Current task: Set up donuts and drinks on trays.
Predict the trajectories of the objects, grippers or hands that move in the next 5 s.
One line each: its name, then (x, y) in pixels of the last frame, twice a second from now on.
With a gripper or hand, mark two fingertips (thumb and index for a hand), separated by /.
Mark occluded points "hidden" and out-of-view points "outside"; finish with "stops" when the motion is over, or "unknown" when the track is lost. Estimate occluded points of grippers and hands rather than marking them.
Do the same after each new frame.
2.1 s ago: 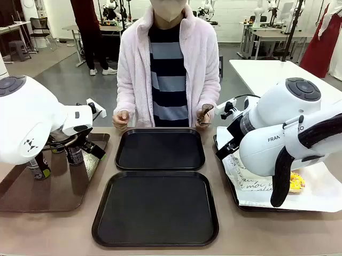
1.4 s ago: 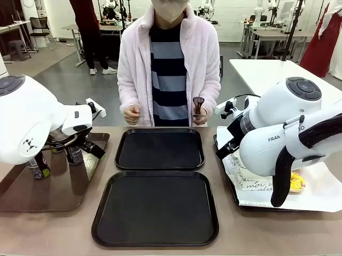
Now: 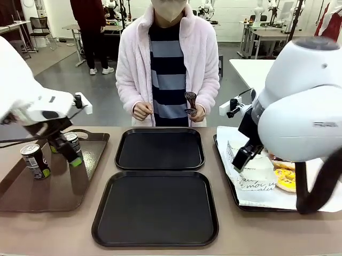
red glazed donut: hidden hidden (276, 143) (276, 143) (276, 143) (275, 143) (275, 142) (273, 135) (257, 112) (221, 106) (171, 116)
white paper box with lettering: (245, 149) (245, 149) (245, 149) (245, 149) (245, 149) (245, 149) (245, 149) (245, 149) (227, 142) (191, 131) (165, 128)
metal tongs: (191, 105) (191, 105) (196, 107) (218, 107) (244, 107) (265, 111) (282, 118) (288, 118) (265, 108) (235, 103) (198, 109)
hand on the left: (151, 109)/(152, 113) (149, 110)/(150, 114) (149, 111)/(149, 114) (150, 111)/(150, 115) (152, 112)/(152, 116) (159, 112)/(160, 116) (171, 111)/(173, 116) (195, 118)/(198, 123) (212, 128)/(216, 136) (181, 119)/(182, 130) (154, 115)/(156, 127)
hand on the right: (191, 109)/(190, 117) (192, 109)/(191, 117) (196, 110)/(195, 118) (219, 108)/(220, 115) (245, 104)/(252, 112) (266, 107)/(274, 113) (282, 113)/(292, 117) (287, 114)/(296, 118) (265, 105)/(270, 111) (237, 101)/(238, 109) (204, 105)/(203, 111)
robot's left gripper: (78, 164)/(65, 148) (60, 162)/(49, 144) (51, 143)/(42, 139) (11, 110)/(19, 128) outside outside outside outside outside outside (31, 145)/(5, 140)
robot's right gripper: (256, 154)/(237, 170) (263, 152)/(244, 171) (284, 143)/(264, 146) outside outside outside stops

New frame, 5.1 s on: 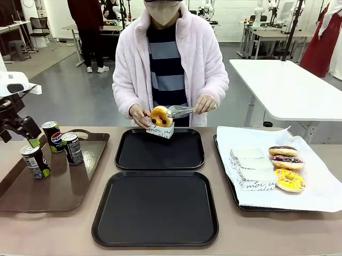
black Pepsi can: (35, 162) (35, 162) (35, 162) (35, 162) (35, 162) (35, 162) (35, 162) (35, 162) (33, 156) (22, 141) (11, 132)
red glazed donut: (161, 118) (170, 130) (178, 142) (183, 150) stops
white paper box with lettering: (160, 128) (169, 138) (179, 148) (184, 154) stops
white paper box with lettering: (248, 158) (248, 158) (248, 158) (248, 158) (248, 158) (248, 158) (248, 158) (246, 156) (219, 138) (173, 114) (159, 112)
metal tongs: (190, 110) (195, 108) (200, 107) (202, 106) (200, 106) (197, 106) (204, 107) (222, 107) (238, 109) (268, 114) (292, 123)
hand on the left: (149, 114)/(150, 126) (153, 120)/(153, 129) (156, 126)/(156, 132) (156, 127)/(155, 131) (150, 121)/(150, 125) (144, 115)/(144, 119) (167, 112)/(169, 117) (216, 127)/(218, 134) (208, 131)/(208, 141) (164, 107)/(165, 116) (148, 102)/(150, 113)
hand on the right: (197, 106)/(196, 111) (198, 106)/(197, 112) (198, 105)/(199, 113) (199, 106)/(200, 114) (198, 107)/(199, 115) (198, 109)/(198, 116) (204, 109)/(205, 116) (215, 106)/(218, 114) (228, 105)/(234, 113) (260, 108)/(271, 114) (291, 115)/(305, 122)
robot's left gripper: (35, 146)/(9, 141) (38, 146)/(12, 141) (37, 146)/(10, 143) (42, 149)/(14, 148) (44, 157)/(15, 156) (46, 159)/(18, 159) (48, 156)/(20, 157) (41, 159)/(30, 160) (39, 157)/(32, 158) (27, 132)/(7, 132) (19, 127)/outside

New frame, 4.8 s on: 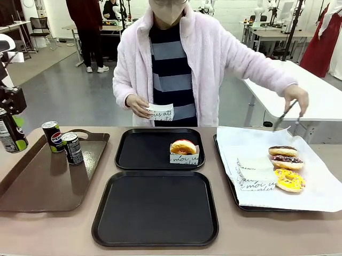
black Pepsi can: (11, 131) (11, 133) (49, 129) (92, 127) (124, 132) (135, 143) (90, 152) (88, 151) (120, 144) (130, 145) (132, 148)
chocolate glazed donut: (283, 152) (282, 153) (240, 119) (192, 105) (169, 116) (181, 131) (187, 137) stops
white paper box with lettering: (160, 112) (157, 111) (162, 117) (163, 120) (168, 125) (182, 137) (185, 141) stops
metal tongs: (289, 116) (297, 132) (257, 109) (214, 99) (197, 100) (210, 95) (208, 96) (198, 97) (194, 97) (200, 97) (218, 98)
hand on the left: (148, 103)/(151, 114) (147, 101)/(148, 111) (151, 106)/(153, 117) (153, 108)/(154, 119) (157, 114)/(159, 125) (170, 131)/(173, 140) (163, 126)/(164, 131) (138, 109)/(140, 113) (127, 105)/(128, 109) outside (207, 101)/(211, 106)
hand on the right: (286, 110)/(301, 116) (298, 123)/(311, 131) (259, 102)/(267, 110) (219, 95)/(221, 102) (201, 97)/(200, 104) (208, 97)/(211, 106) (205, 98)/(208, 106) (195, 99)/(199, 107) (191, 99)/(194, 108) (197, 100)/(199, 109) (212, 100)/(214, 108)
robot's left gripper: (19, 126)/outside (19, 127)/outside (38, 127)/(18, 126) (109, 123)/(92, 120) (136, 129)/(121, 125) (145, 141)/(131, 137) (84, 150)/(69, 145) (100, 150)/(85, 145) (136, 142)/(122, 137) (142, 143)/(128, 140) (141, 147)/(127, 144)

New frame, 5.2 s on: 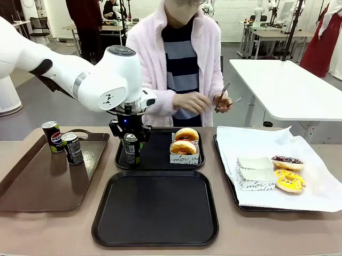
chocolate donut with sprinkles: (287, 163) (287, 163) (287, 163) (287, 163) (287, 163) (286, 163) (272, 147) (216, 110) (170, 97) (157, 99) (160, 94)
white paper box with lettering: (255, 169) (248, 161) (213, 121) (173, 105) (160, 105) (161, 107) (159, 108) (158, 110) (156, 111) (157, 109) (161, 105)
metal tongs: (226, 99) (234, 102) (238, 103) (256, 110) (299, 124) (311, 133) (292, 127) (238, 103) (198, 92) (192, 94) (207, 94)
hand on the left: (207, 101)/(211, 106) (233, 151)/(237, 156) (202, 114)/(204, 121) (163, 98)/(164, 108) (149, 98)/(150, 108) (150, 99)/(151, 109) (149, 99)/(149, 110) (149, 99)/(147, 110) (148, 97)/(146, 109) (147, 94)/(145, 107) (148, 90)/(148, 104)
hand on the right: (219, 99)/(221, 107) (224, 99)/(226, 107) (227, 101)/(231, 109) (252, 105)/(260, 113) (297, 116)/(311, 124) (310, 126)/(321, 135) (294, 120)/(303, 126) (245, 99)/(248, 105) (205, 90)/(205, 96) (195, 92)/(194, 99) (203, 97)/(205, 107)
robot's left gripper: (140, 147)/(126, 144) (140, 148)/(126, 146) (144, 148)/(127, 144) (144, 142)/(121, 136) (109, 139)/(85, 130) (72, 139)/(46, 132) (72, 140)/(47, 132) (72, 140)/(47, 133) (78, 135)/(53, 133) (85, 136)/(61, 136) (82, 139)/(58, 139)

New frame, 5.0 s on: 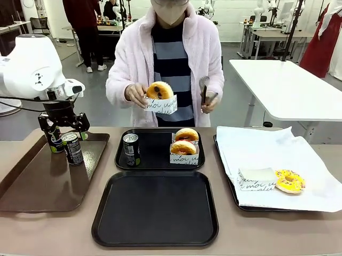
black Pepsi can: (72, 149) (72, 149) (72, 148) (66, 143) (45, 138) (27, 140) (23, 143) (27, 145) (46, 152) (75, 160) (102, 168)
chocolate donut with sprinkles: (160, 94) (181, 159) (186, 214) stops
yellow donut with sprinkles: (289, 181) (289, 181) (289, 181) (289, 181) (289, 181) (289, 181) (289, 181) (289, 181) (289, 181) (248, 135) (195, 103)
white paper box with lettering: (161, 105) (181, 171) (185, 222) stops
white paper box with lettering: (257, 180) (257, 180) (257, 180) (257, 180) (257, 180) (257, 180) (257, 180) (206, 132) (170, 103) (164, 106) (167, 110)
metal tongs: (207, 94) (219, 102) (219, 104) (207, 103) (200, 103) (209, 103) (226, 103) (247, 123) (266, 144) (250, 125) (219, 102)
hand on the left: (148, 90)/(148, 104) (164, 154)/(166, 171) (164, 173)/(164, 189) (143, 118)/(143, 125) (134, 105)/(134, 110) (169, 119)/(171, 126) (231, 164)/(236, 176) (194, 127)/(198, 137) (159, 99)/(162, 107) (152, 99)/(155, 108) (154, 101)/(158, 111)
hand on the right: (203, 97)/(205, 107) (212, 102)/(213, 111) (210, 103)/(213, 111) (201, 102)/(202, 110) (196, 103)/(197, 111) (202, 103)/(204, 110) (214, 103)/(218, 109) (235, 116)/(243, 124) (254, 135)/(265, 141) (247, 122)/(255, 129) (225, 102)/(226, 110)
robot's left gripper: (82, 139)/(58, 139) (81, 145)/(58, 145) (78, 147)/(67, 147) (76, 141)/(61, 141) (48, 134)/(29, 132) (27, 139)/(8, 137) (27, 141)/(8, 139) (27, 142)/(9, 139) (51, 149)/(33, 144) (83, 160)/(65, 153) (108, 168)/(92, 160)

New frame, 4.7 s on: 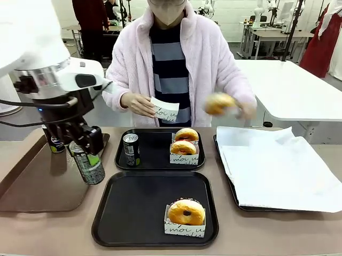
black Pepsi can: (87, 162) (113, 171) (114, 182) (55, 188) (62, 187) (108, 189) (115, 197) stops
yellow donut with sprinkles: (220, 104) (178, 102) (180, 149) (182, 184) stops
white paper box with lettering: (164, 110) (169, 110) (180, 158) (183, 189) stops
metal tongs: (235, 108) (208, 98) (221, 90) (232, 89) (223, 95) (202, 103) (194, 102) (197, 103) (201, 106) (204, 108) (204, 109)
hand on the left: (152, 101)/(155, 111) (156, 102)/(160, 111) (167, 144)/(167, 155) (170, 175)/(167, 191) (162, 107)/(159, 110) (135, 109)/(133, 114) (133, 110)/(130, 114) (139, 112)/(137, 115) (145, 112)/(142, 115) (148, 111)/(145, 115) (148, 111)/(145, 115)
hand on the right: (238, 108)/(243, 117) (217, 98)/(215, 105) (226, 94)/(226, 102) (232, 93)/(236, 102) (219, 102)/(218, 109) (198, 107)/(198, 114) (192, 106)/(191, 113) (194, 108)/(193, 114) (197, 109)/(196, 116) (200, 110)/(199, 117) (200, 110)/(199, 118)
robot's left gripper: (94, 163)/(77, 155) (118, 172)/(102, 163) (133, 185)/(119, 177) (61, 191)/(50, 177) (68, 189)/(57, 176) (113, 190)/(98, 182) (123, 198)/(107, 191) (127, 201)/(108, 192) (130, 201)/(105, 189) (124, 192)/(98, 179) (118, 187)/(90, 172)

